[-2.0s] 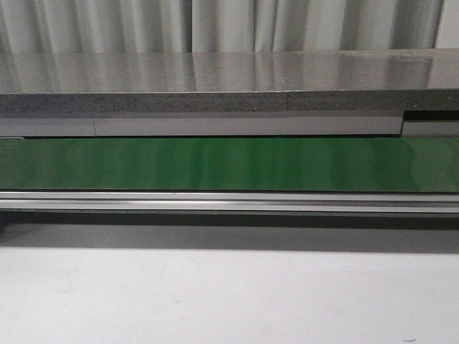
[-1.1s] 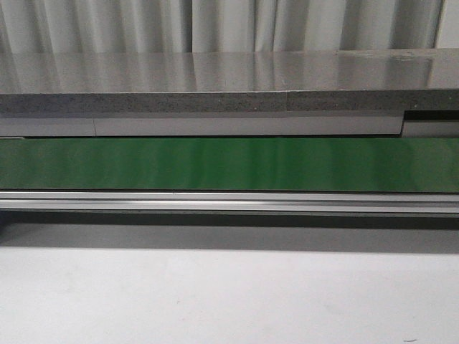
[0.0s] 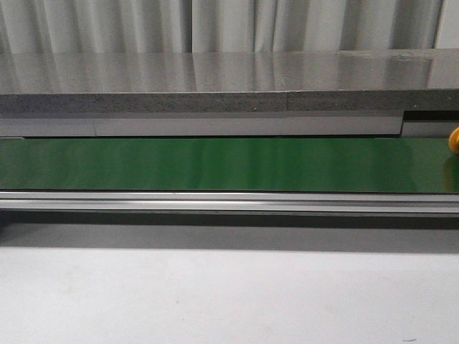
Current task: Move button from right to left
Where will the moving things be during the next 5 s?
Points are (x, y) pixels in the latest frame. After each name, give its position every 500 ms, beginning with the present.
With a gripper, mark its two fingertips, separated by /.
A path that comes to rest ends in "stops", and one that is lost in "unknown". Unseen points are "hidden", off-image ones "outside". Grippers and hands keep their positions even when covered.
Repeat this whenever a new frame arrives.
black push button with yellow cap: (458, 145) (445, 150) (418, 153) (385, 153) (352, 153) (319, 153) (286, 153) (253, 153) (222, 153) (190, 153) (159, 153)

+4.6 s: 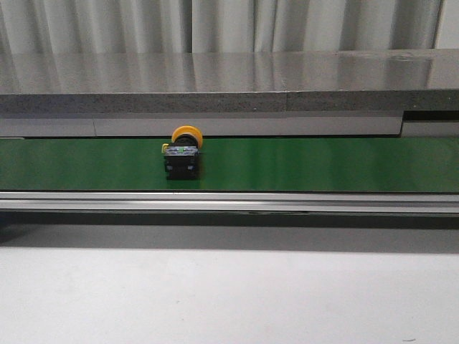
black push button with yellow cap: (184, 153) (153, 153) (122, 153) (90, 153) (73, 153) (70, 153) hidden hidden hidden hidden hidden
black gripper: outside outside outside outside (35, 158)/(98, 150) (44, 170)/(87, 164) outside outside outside outside outside

